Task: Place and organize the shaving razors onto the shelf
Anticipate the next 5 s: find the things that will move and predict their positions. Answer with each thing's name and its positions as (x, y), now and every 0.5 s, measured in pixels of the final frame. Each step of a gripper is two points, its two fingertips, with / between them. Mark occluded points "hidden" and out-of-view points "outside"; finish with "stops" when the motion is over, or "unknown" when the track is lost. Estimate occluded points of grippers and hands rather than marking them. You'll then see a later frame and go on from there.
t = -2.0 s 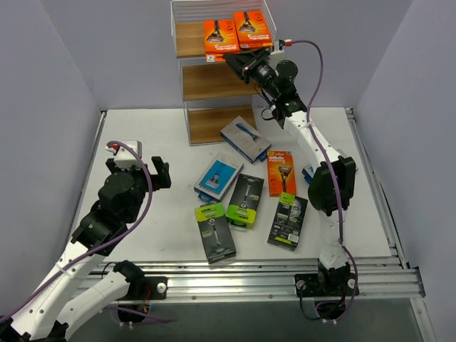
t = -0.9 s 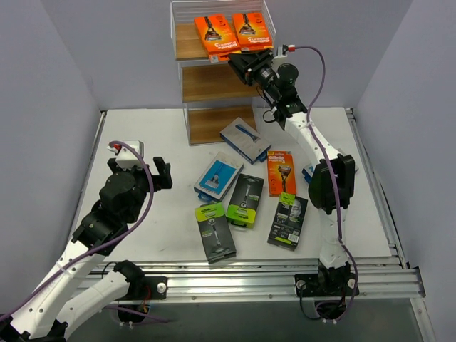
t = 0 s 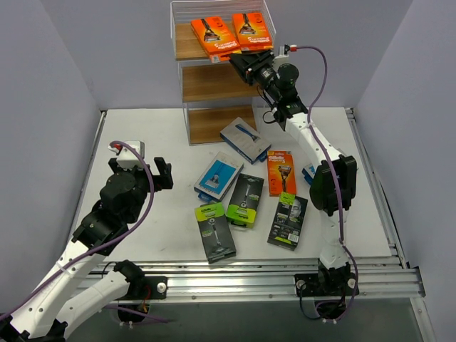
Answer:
robot's right gripper: (231, 56)/(231, 59) (229, 55)/(229, 56) (224, 57)/(224, 58) (224, 57)/(224, 59) (225, 55)/(225, 56) (228, 52)/(228, 53) (228, 51)/(228, 53) (228, 51)/(228, 53) (229, 51)/(229, 53) (230, 48)/(230, 53) (230, 43)/(230, 52)

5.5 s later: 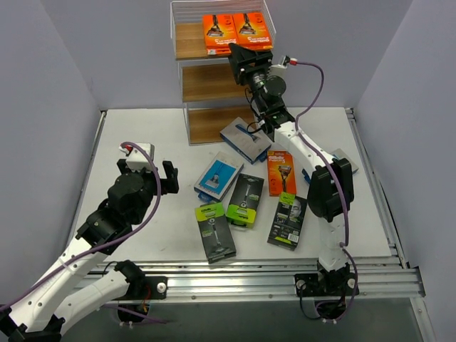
robot's left gripper: (148, 167)/(176, 169) (145, 166)/(173, 167) (141, 167)/(169, 168) (140, 167)/(166, 167) (139, 167)/(168, 167) (140, 166)/(168, 167) (145, 166)/(172, 168) stops
robot's right gripper: (231, 45)/(230, 56) (235, 61)/(235, 74) (266, 102)/(270, 113) (290, 148)/(302, 161) (287, 144)/(300, 150) (280, 141)/(290, 141) (277, 148)/(283, 147) (276, 153)/(279, 153) (277, 153)/(281, 152) (277, 157)/(280, 156) (278, 156)/(278, 155)

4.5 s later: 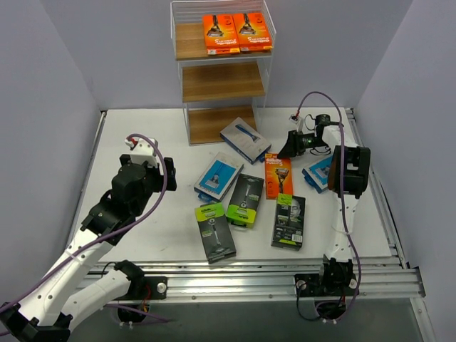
orange razor box: (279, 176) (276, 170) (269, 164) (254, 161) (226, 171) (219, 182) (219, 192) (220, 199) (221, 207) (223, 216) (226, 223)
robot's left gripper: (147, 166)/(174, 168) (147, 166)/(174, 168) (147, 166)/(174, 168) (151, 166)/(177, 170) (174, 166)/(195, 180) (200, 179)/(211, 202) (210, 200)/(211, 207) (213, 205)/(214, 212) (210, 212)/(211, 218) (212, 223)/(213, 228) (215, 228)/(215, 234)
robot's right gripper: (277, 157)/(280, 156) (278, 155)/(278, 155) (276, 129)/(277, 129) (258, 136)/(260, 137) (227, 149)/(228, 148) (230, 161)/(229, 160) (234, 168)/(233, 166) (238, 179)/(238, 165) (247, 188)/(248, 176) (249, 194)/(248, 185) (248, 197)/(248, 190)

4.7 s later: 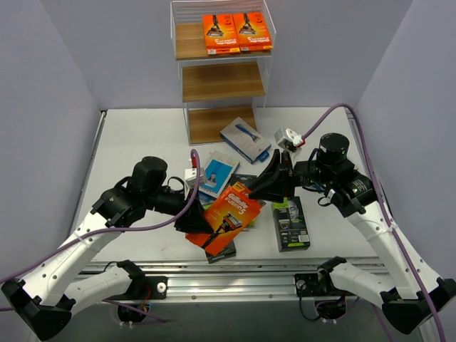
orange razor box: (224, 219) (227, 224) (227, 233) (223, 232) (220, 232) (222, 215) (225, 196) (226, 161) (231, 96) (234, 40) (230, 29)
robot's left gripper: (213, 225)/(214, 230) (215, 230)/(215, 236) (214, 235)/(214, 242) (211, 235)/(211, 241) (208, 233)/(209, 239) (208, 211)/(215, 230) (188, 186)/(206, 205) (155, 160)/(181, 168) (146, 167)/(174, 171) (154, 168)/(181, 174) (159, 169)/(185, 176)
robot's right gripper: (249, 195)/(248, 188) (247, 198)/(247, 194) (245, 209)/(245, 206) (244, 212)/(244, 209) (242, 211)/(242, 209) (235, 200)/(235, 198) (240, 181)/(240, 180) (241, 149)/(242, 148) (254, 70)/(254, 70) (269, 35)/(269, 35) (267, 23)/(267, 24)

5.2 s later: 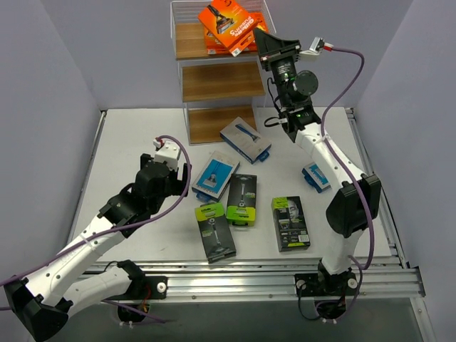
orange razor box: (228, 25) (244, 30) (245, 32) (247, 32) (249, 29) (250, 27) (251, 27) stops
robot's right gripper: (256, 29)/(256, 30) (263, 37)/(263, 38) (261, 45)/(262, 46) (266, 44)/(266, 46) (266, 41)/(266, 43) (265, 42)/(265, 44) (265, 41)/(265, 43) (269, 39)/(269, 41) (268, 38)/(268, 40) (268, 36)/(268, 40) (268, 34)/(268, 40)

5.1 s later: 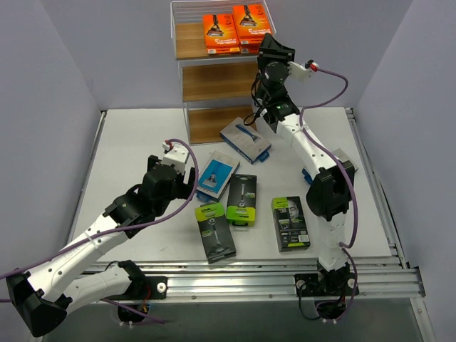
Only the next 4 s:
robot's left gripper: (165, 172)/(191, 180) (165, 172)/(191, 180) (164, 171)/(190, 179) (161, 171)/(187, 179) (154, 170)/(180, 178) (152, 170)/(178, 177) (155, 172)/(180, 180) (160, 172)/(184, 181) (160, 171)/(185, 179)
robot's right gripper: (268, 35)/(268, 42) (268, 35)/(268, 45) (270, 36)/(270, 48) (279, 48)/(280, 60) (282, 99)/(290, 110) (270, 156)/(283, 161) (263, 177)/(277, 179) (273, 174)/(279, 180) (267, 156)/(271, 162)

